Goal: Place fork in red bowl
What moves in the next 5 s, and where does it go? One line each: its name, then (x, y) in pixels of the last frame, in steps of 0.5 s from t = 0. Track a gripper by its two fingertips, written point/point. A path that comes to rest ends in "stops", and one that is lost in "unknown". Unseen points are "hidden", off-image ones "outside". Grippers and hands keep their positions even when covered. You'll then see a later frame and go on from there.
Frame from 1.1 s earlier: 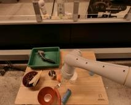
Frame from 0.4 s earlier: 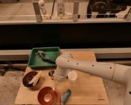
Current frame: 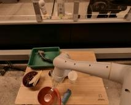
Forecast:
metal fork: (55, 86) (53, 88) (52, 90) (51, 91) (49, 93) (48, 94) (47, 96) (47, 95) (50, 93) stops
robot's right gripper: (55, 86)/(53, 85) (53, 88)/(52, 87) (52, 89)/(51, 88) (51, 90)/(49, 89) (49, 91)/(48, 90) (48, 93)/(47, 92) (51, 95)/(43, 91) (54, 97)/(40, 89) (54, 96)/(40, 88) (54, 93)/(41, 85) (54, 93)/(41, 85)

